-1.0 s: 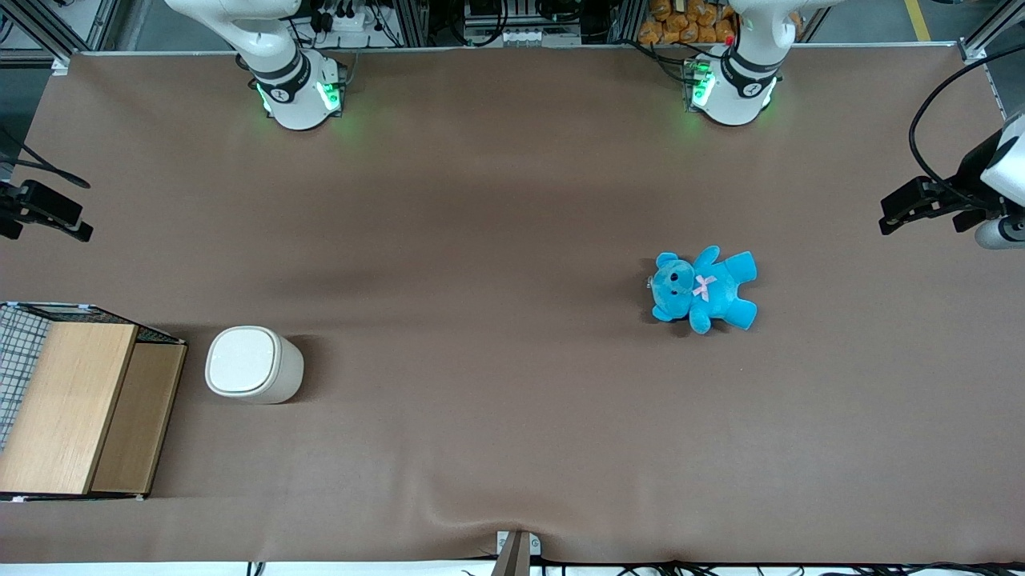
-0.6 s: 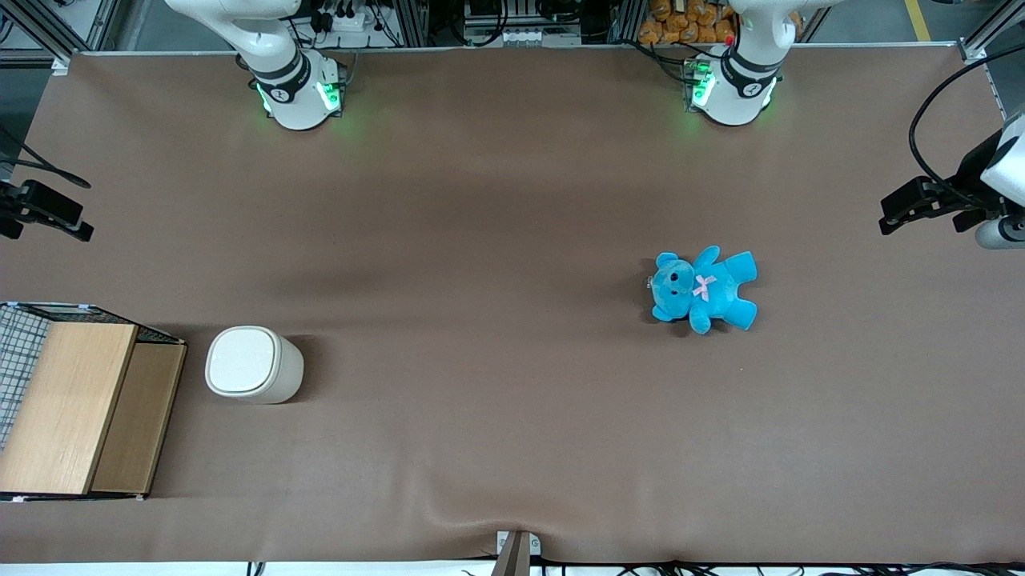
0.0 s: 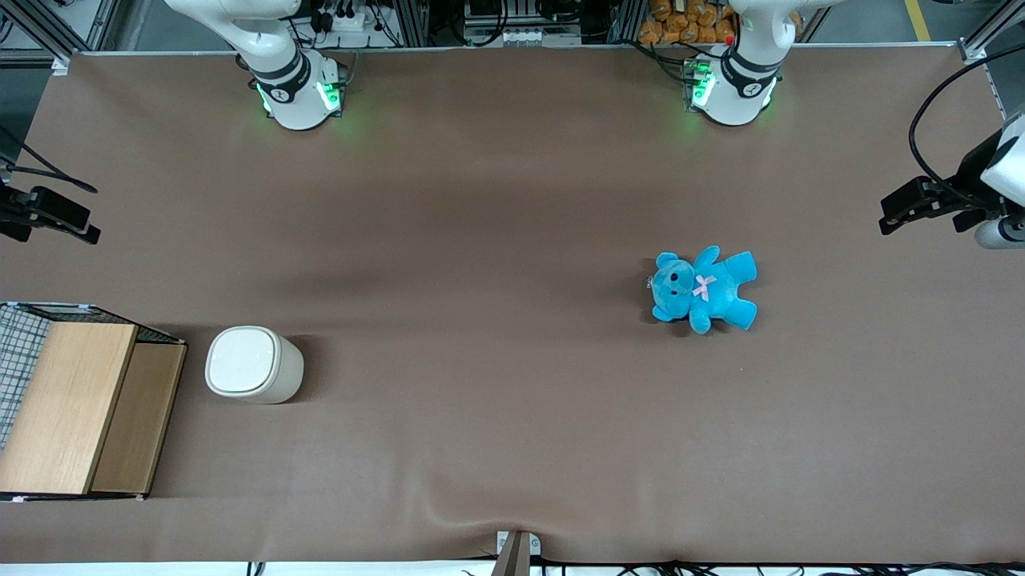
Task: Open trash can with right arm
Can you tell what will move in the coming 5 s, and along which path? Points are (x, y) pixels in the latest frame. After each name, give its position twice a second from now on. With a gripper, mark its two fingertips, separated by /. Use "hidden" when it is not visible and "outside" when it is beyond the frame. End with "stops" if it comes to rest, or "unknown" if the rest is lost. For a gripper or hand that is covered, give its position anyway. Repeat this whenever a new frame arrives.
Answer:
gripper: (34, 237)/(96, 238) (40, 241)/(102, 242) (96, 288)/(113, 288) (128, 333)/(129, 333) (168, 357)/(168, 357) (189, 372)/(190, 372) (210, 375)/(211, 375) (214, 371)/(214, 371) (214, 374)/(214, 374) (199, 359)/(199, 359) (154, 356)/(190, 357)

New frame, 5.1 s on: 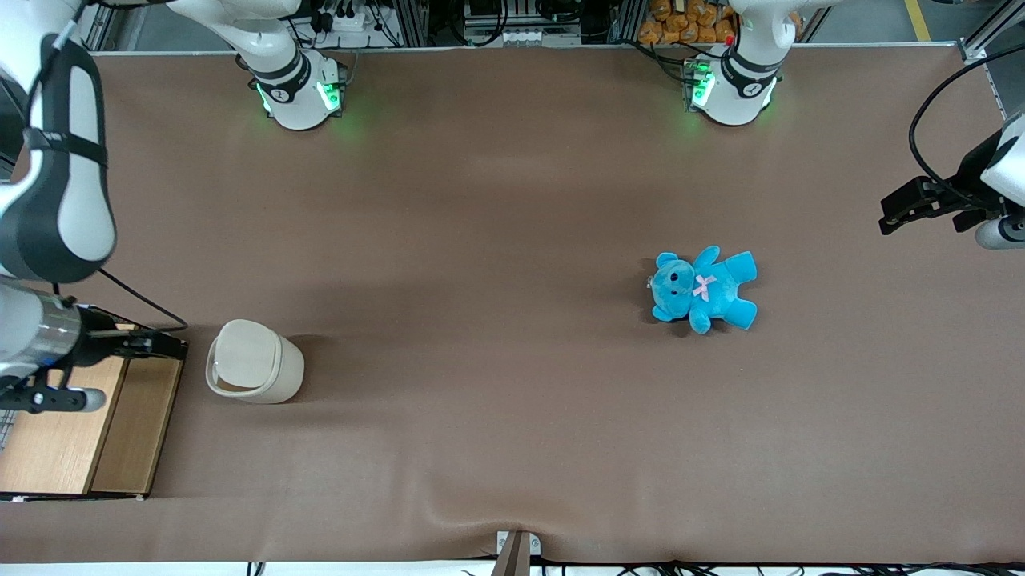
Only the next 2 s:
gripper: (141, 353)/(183, 354) (72, 315)/(129, 318) (43, 272)/(102, 275) (26, 229)/(88, 232) (27, 221)/(90, 224)

